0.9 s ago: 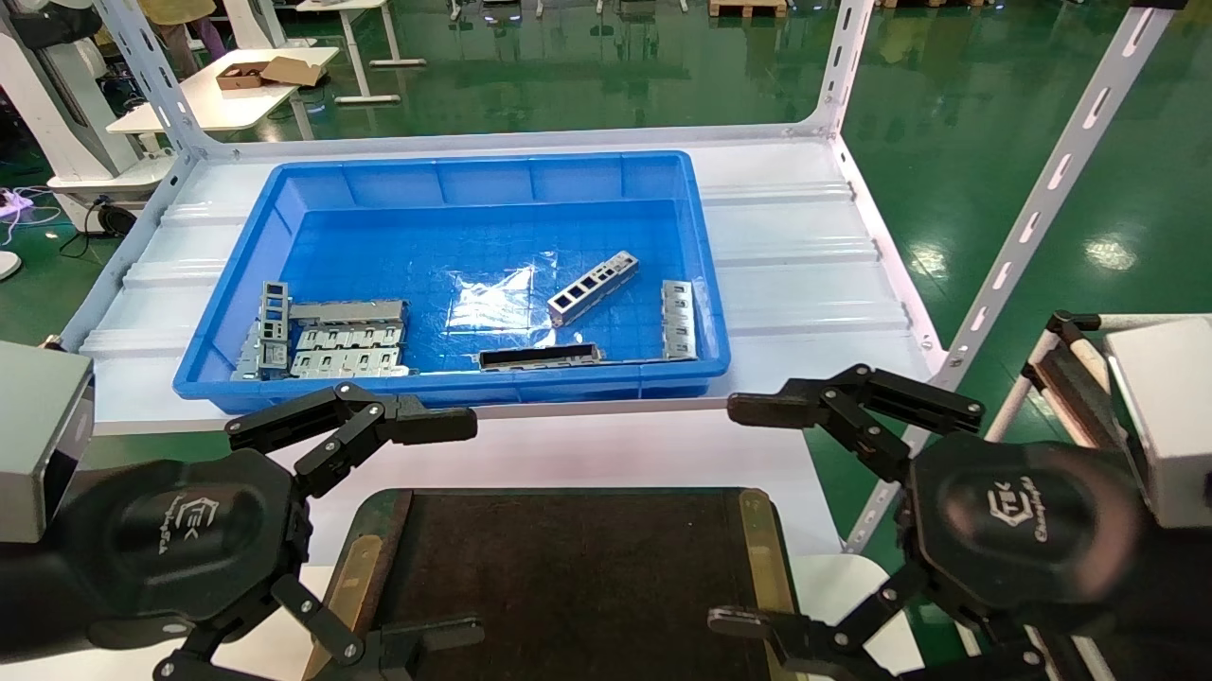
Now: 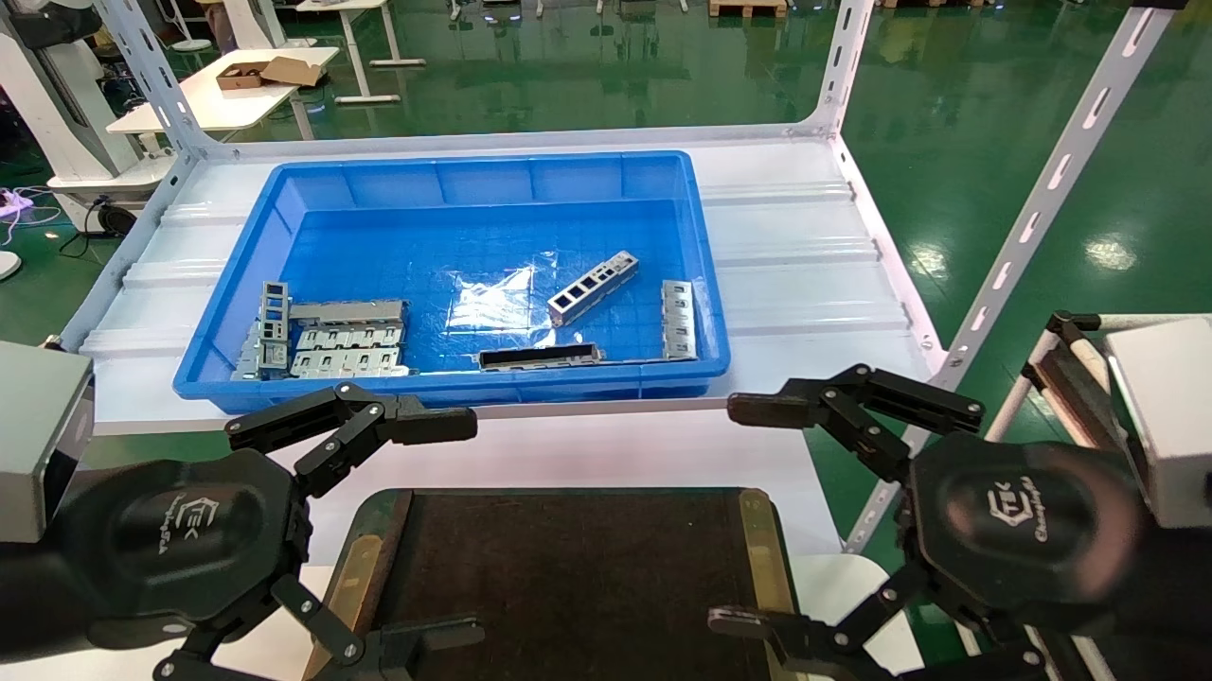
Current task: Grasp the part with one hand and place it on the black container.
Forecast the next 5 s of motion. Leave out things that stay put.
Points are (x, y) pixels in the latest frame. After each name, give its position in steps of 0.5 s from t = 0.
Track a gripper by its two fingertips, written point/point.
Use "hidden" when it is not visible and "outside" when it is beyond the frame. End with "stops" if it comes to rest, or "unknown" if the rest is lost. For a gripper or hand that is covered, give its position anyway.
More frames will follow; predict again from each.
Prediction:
perforated silver metal bracket: (593, 288) (593, 288) (593, 288) (593, 288) (593, 288) (593, 288) (593, 288) (591, 286) (595, 233) (627, 303) (622, 575)
robot's left gripper: (451, 616)/(451, 447) (463, 591)/(457, 432) (549, 441)/(520, 337) (614, 305)/(569, 245) (612, 288)/(564, 242) (593, 303)/(546, 265) (586, 310)/(550, 283) (578, 302)/(563, 292) (580, 259)/(568, 252) (597, 305)/(588, 293) (565, 580)/(560, 562)
robot's right gripper: (728, 620)/(728, 405) (728, 620)/(728, 405) (728, 620)/(728, 405) (728, 620)/(728, 405) (728, 620)/(728, 405) (721, 610)/(722, 411) (700, 570)/(703, 436) (687, 523)/(689, 473) (686, 503)/(686, 492) stops

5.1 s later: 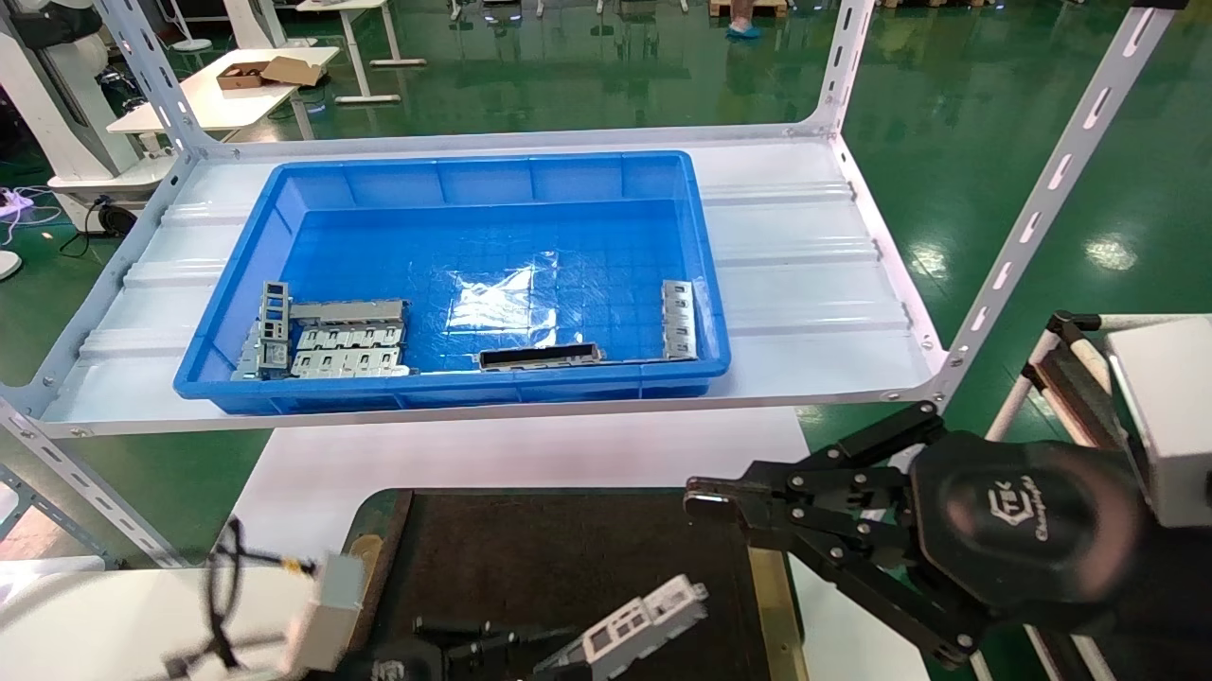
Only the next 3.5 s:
perforated silver metal bracket: (619, 637) (589, 590) (559, 543) (548, 557) (549, 567) (559, 579) stops
robot's left gripper: (568, 611)/(561, 594) (563, 595)/(552, 590) (552, 567)/(541, 566) (540, 579)/(529, 579) (545, 587)/(531, 588) (546, 584)/(520, 578) (553, 645)/(511, 598) outside/(496, 621)
robot's right gripper: (686, 503)/(686, 492) (686, 503)/(686, 492) (686, 503)/(686, 492) (686, 503)/(686, 492) (686, 508)/(687, 487) (691, 542)/(693, 457) (710, 592)/(712, 422) (726, 617)/(726, 407)

